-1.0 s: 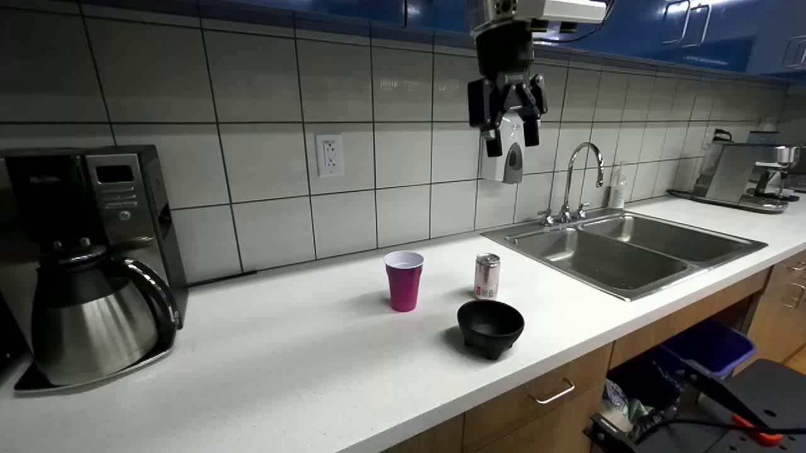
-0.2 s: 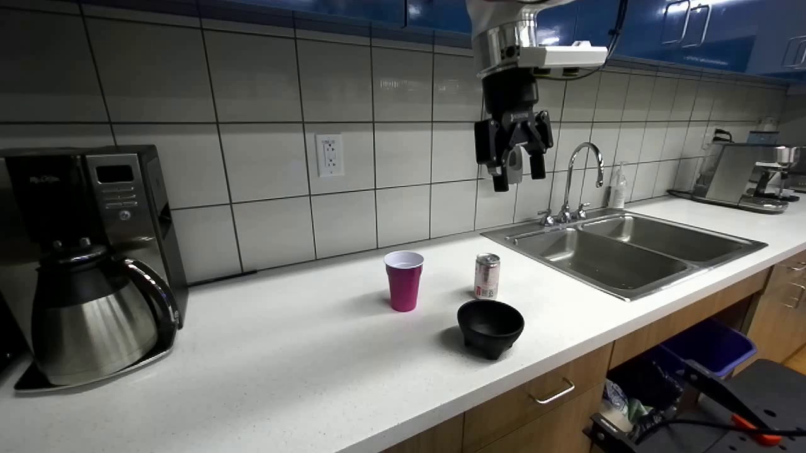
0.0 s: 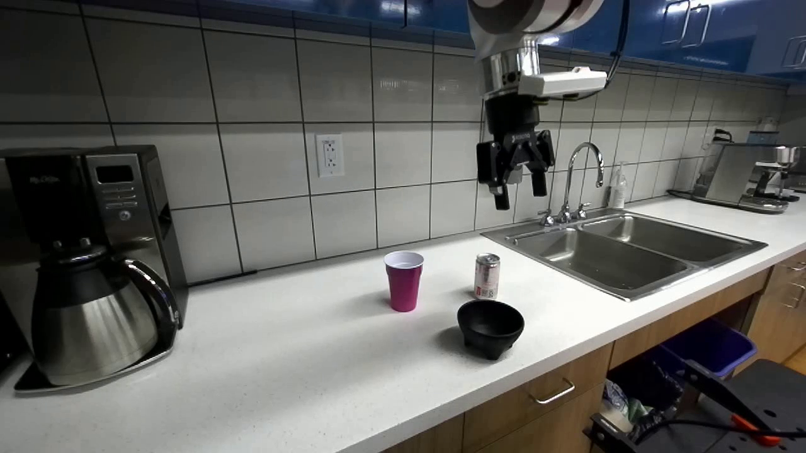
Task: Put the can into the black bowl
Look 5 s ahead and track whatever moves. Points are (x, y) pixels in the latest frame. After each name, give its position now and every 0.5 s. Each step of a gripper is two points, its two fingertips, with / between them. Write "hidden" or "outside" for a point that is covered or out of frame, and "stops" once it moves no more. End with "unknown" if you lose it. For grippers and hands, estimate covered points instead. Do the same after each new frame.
silver soda can: (486, 277) (486, 277) (486, 277) (486, 277) (486, 277) (486, 277) (486, 277) (486, 274) (485, 269) (484, 264) (486, 231)
gripper: (537, 197)/(505, 210) (533, 237)/(500, 251) (522, 253)/(486, 266) (515, 253)/(480, 264) (508, 257)/(475, 267) (505, 259)/(472, 269) (503, 263)/(471, 273) (503, 265)/(471, 275) (500, 270)/(476, 277) (498, 265)/(476, 271) (503, 223)/(479, 228)

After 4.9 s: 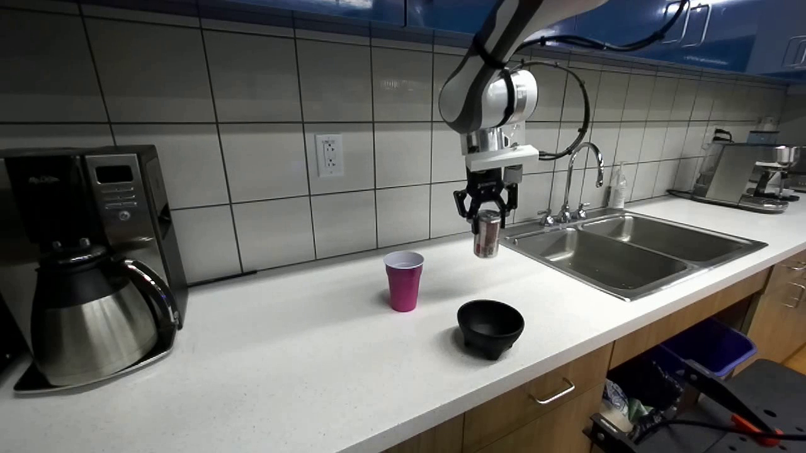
silver soda can: (486, 234) (489, 217) (492, 239) (491, 258) (481, 274) (482, 288) (486, 299) (485, 305) (486, 311) stops
gripper: (501, 229)/(477, 234) (505, 210)/(479, 214) (508, 231)/(482, 237) (508, 249)/(482, 256) (495, 266)/(470, 274) (496, 278)/(472, 288) (500, 289)/(477, 301) (497, 294)/(474, 306) (496, 301)/(474, 313) (497, 298)/(469, 314) (495, 283)/(462, 300)

